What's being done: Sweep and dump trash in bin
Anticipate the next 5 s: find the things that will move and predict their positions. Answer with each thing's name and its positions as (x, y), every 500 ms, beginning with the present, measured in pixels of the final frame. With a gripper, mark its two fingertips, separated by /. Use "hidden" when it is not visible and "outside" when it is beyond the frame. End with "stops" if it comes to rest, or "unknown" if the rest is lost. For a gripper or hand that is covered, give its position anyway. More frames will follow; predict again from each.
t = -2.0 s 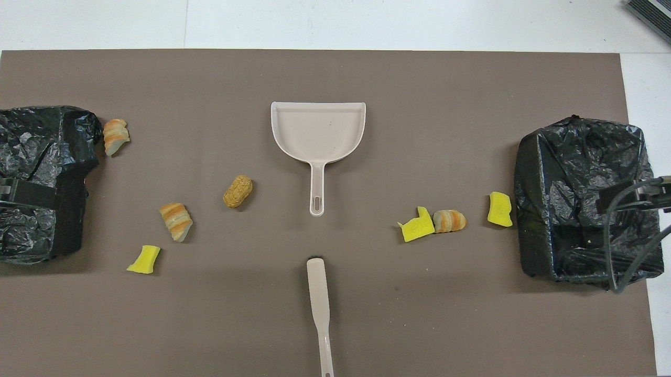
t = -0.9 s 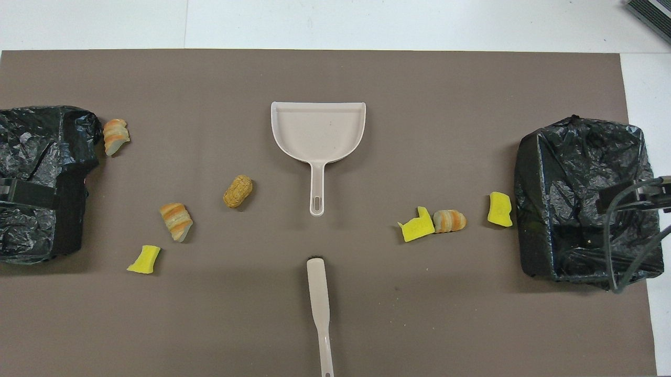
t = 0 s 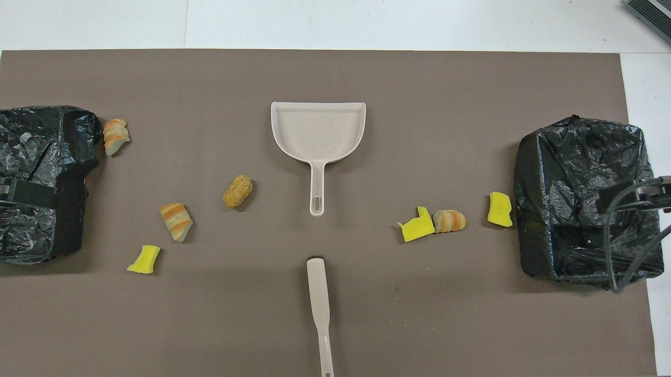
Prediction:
robot's left gripper: (51, 201)/outside (55, 202)/outside (65, 207)/(4, 203) (131, 230)/(75, 221) (219, 257)/(168, 252) (288, 294)/(242, 289) (337, 337)/(294, 337) (349, 352)/(308, 352) (353, 351)/(314, 352) (348, 353)/(310, 354) (330, 355)/(319, 356)
robot's right gripper: (666, 205)/(604, 206) (666, 205)/(604, 206) (666, 205)/(604, 206) (666, 205)/(604, 206) (666, 205)/(604, 206) (611, 185)/(555, 191) (531, 173)/(485, 176) (477, 175)/(432, 173) (456, 175)/(411, 172) stops

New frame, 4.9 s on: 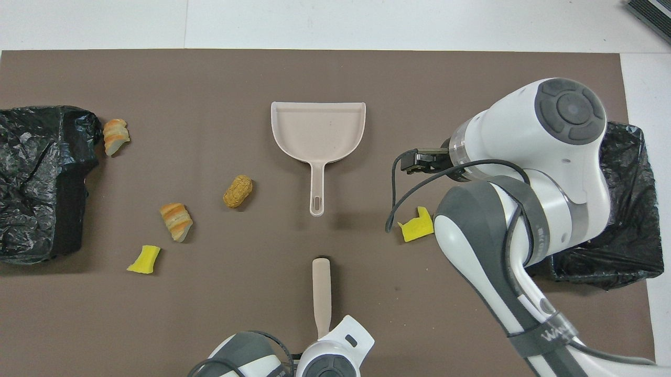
beige dustpan: (318, 145) (318, 145) (318, 145) (318, 145) (318, 144) (319, 143) (321, 140) (341, 144) (350, 181) (356, 195) (352, 196)
beige hand brush: (323, 317) (290, 315) (234, 313) (174, 309) (127, 301) (104, 299) (109, 299) (128, 294) (168, 277) (184, 248) (156, 212)
striped croissant piece: (176, 221) (176, 221) (176, 221) (176, 221) (176, 221) (176, 221) (176, 221) (176, 221) (186, 216) (198, 205) (197, 206)
yellow and green sponge piece: (145, 259) (145, 259) hidden hidden hidden (145, 259) (145, 259) (151, 256) (183, 242) (203, 223) (189, 225)
robot's left gripper: (331, 355)/(319, 356) (303, 352)/(291, 354) (240, 340)/(227, 345) (187, 333)/(174, 339) (138, 323)/(123, 329) (111, 327)/(97, 333) (121, 328)/(107, 334) (138, 324)/(125, 331) (194, 302)/(183, 309) (209, 275)/(197, 280) (169, 245)/(156, 248)
robot's right gripper: (455, 171)/(410, 168) (440, 169)/(395, 168) (387, 168)/(345, 167) (338, 179)/(305, 180) (335, 184)/(305, 186) (329, 185)/(313, 187) (331, 183)/(318, 185) (384, 171)/(372, 179) (403, 189)/(399, 202) (409, 176)/(411, 189) (405, 172)/(408, 185)

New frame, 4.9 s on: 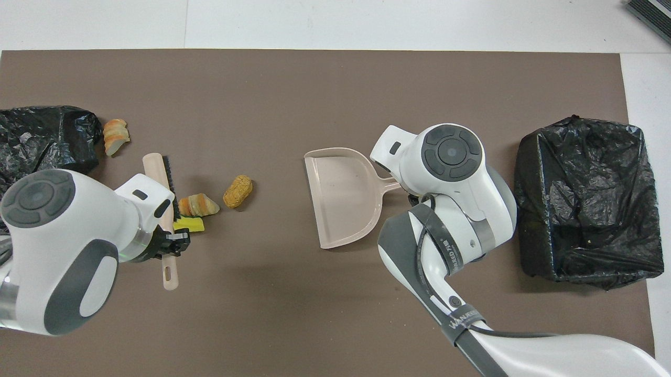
beige hand brush: (163, 217) (126, 190) (95, 168) (89, 159) (89, 158) (111, 165) (147, 174) (181, 185) (170, 198) (143, 222) (140, 249)
striped croissant piece: (115, 136) (115, 136) (115, 136) (115, 136) (115, 136) (131, 140) (167, 149) (209, 163) (219, 166) stops
robot's left gripper: (177, 251)/(165, 254) (130, 225)/(116, 225) (93, 203)/(79, 202) (86, 191)/(73, 190) (85, 189)/(72, 187) (102, 194)/(89, 191) (141, 208)/(130, 205) (182, 220)/(172, 216) (163, 234)/(152, 231) (136, 256)/(124, 256) (148, 279)/(136, 282)
robot's right gripper: (405, 172)/(408, 185) (405, 176)/(408, 189) (407, 186)/(409, 199) stops

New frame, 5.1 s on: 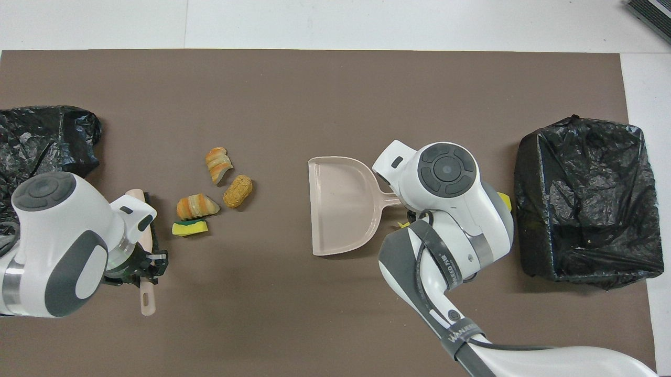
beige hand brush: (143, 249) (196, 251) (256, 261) (308, 271) (279, 245) (218, 208) (180, 189) (192, 193) (234, 209) (281, 236) (292, 237)
striped croissant piece: (218, 164) (218, 164) (218, 164) (218, 164) (218, 164) (218, 164) (218, 164) (223, 165) (262, 181) (310, 203) (318, 208)
striped croissant piece: (197, 206) (219, 204) (275, 203) (296, 206) (300, 206) (300, 206) (300, 206) (300, 206) (305, 206) (332, 218) (338, 221)
golden brown nugget: (238, 191) (246, 188) (258, 181) (260, 180) (260, 180) (260, 180) (260, 180) (260, 180) (282, 180) (325, 181) (331, 184)
yellow and green sponge piece: (190, 227) (222, 223) (276, 226) (337, 215) (348, 213) (348, 213) (348, 213) (348, 213) (348, 213) (353, 219) (355, 219)
robot's left gripper: (153, 279)/(140, 282) (207, 279)/(196, 282) (268, 288)/(257, 290) (320, 308)/(308, 307) (294, 280)/(283, 280) (230, 241)/(218, 242) (180, 218)/(168, 219) (192, 222)/(181, 222) (226, 235)/(215, 233) (280, 269)/(269, 267) (289, 268)/(279, 265)
robot's right gripper: (407, 189)/(408, 202) (407, 189)/(408, 202) (404, 191)/(405, 204) (396, 196)/(397, 209) stops

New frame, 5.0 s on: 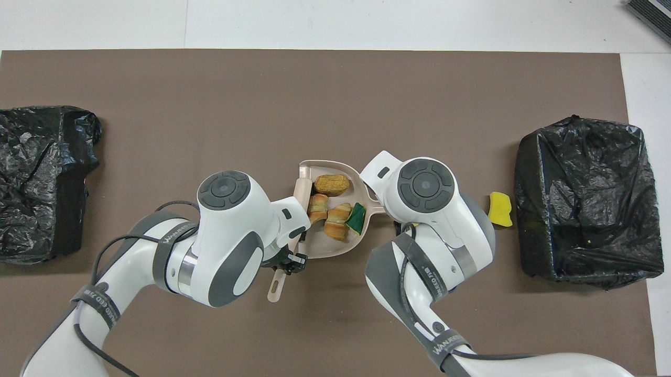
beige dustpan: (341, 208) (341, 208) (341, 208) (341, 208) (341, 208) (341, 208) (341, 208) (336, 200) (338, 190) (340, 177) (369, 173)
beige hand brush: (291, 237) (292, 236) (302, 241) (297, 259) (290, 275) (264, 284) (255, 281) (269, 277) (283, 275) (282, 287) (303, 324)
striped croissant piece: (318, 208) (319, 208) (324, 211) (316, 218) (309, 223) (305, 226) (305, 226) (297, 216) (299, 205) (301, 190) (331, 187)
striped croissant piece: (338, 221) (339, 221) (343, 223) (339, 223) (335, 223) (334, 223) (334, 223) (327, 216) (326, 206) (328, 193) (360, 190)
golden brown nugget: (331, 184) (333, 183) (339, 184) (339, 184) (339, 184) (339, 184) (339, 184) (335, 178) (339, 168) (343, 156) (370, 150)
yellow and green sponge piece: (355, 219) (355, 219) (359, 219) (356, 218) (354, 217) (354, 217) (354, 217) (348, 211) (349, 204) (351, 191) (384, 188)
robot's left gripper: (289, 268)/(279, 266) (289, 266)/(279, 264) (303, 272)/(293, 271) (297, 290)/(285, 291) (301, 304)/(289, 305) (273, 312)/(261, 313) (261, 314)/(249, 316) (277, 300)/(266, 302) (295, 304)/(284, 306) (291, 316)/(280, 317) (315, 356)/(303, 358)
robot's right gripper: (396, 198)/(396, 211) (396, 198)/(396, 211) (396, 198)/(396, 211) (396, 198)/(396, 211) (396, 198)/(396, 211) (396, 198)/(396, 211) (396, 198)/(396, 211) (393, 196)/(393, 209) (396, 188)/(395, 201) (397, 179)/(396, 192) (433, 168)/(432, 181)

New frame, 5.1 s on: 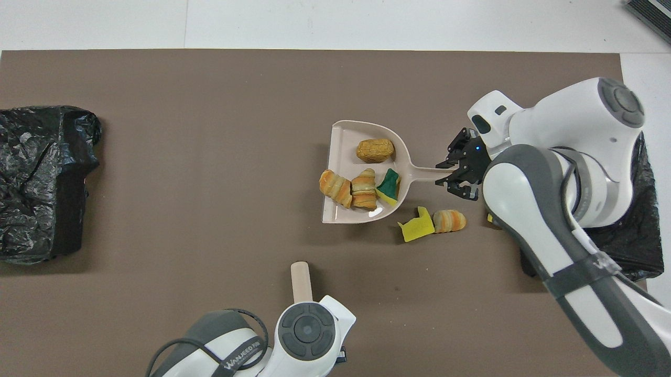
beige dustpan: (373, 173) (402, 174) (494, 174) (531, 185) (638, 207) (650, 209) (656, 195) (649, 185) (624, 167) (574, 143) (527, 138)
striped croissant piece: (335, 187) (363, 190) (453, 186) (488, 195) (484, 234) (482, 225) stops
striped croissant piece: (364, 190) (392, 192) (482, 192) (518, 201) (618, 219) (626, 219) (563, 196) stops
golden brown nugget: (374, 150) (401, 151) (493, 151) (527, 159) (620, 175) (625, 176) (575, 161) (571, 160) (571, 160) hidden (571, 160)
yellow and green sponge piece: (389, 187) (417, 188) (508, 191) (546, 198) (655, 219) (663, 219) (629, 198) (608, 201) (596, 204) stops
robot's left gripper: (316, 361)/(305, 363) outside outside (314, 373)/outside (319, 332)/(283, 341) (300, 261)/(260, 270) (247, 218)/(202, 224) (174, 193)/(122, 193) (119, 191)/(59, 190) (103, 198)/(39, 197) (102, 198)/(37, 197)
robot's right gripper: (438, 168)/(438, 181) (503, 166)/(504, 180) (597, 173)/(598, 188) outside outside outside outside outside outside (637, 169)/(623, 182) (541, 181)/(525, 188)

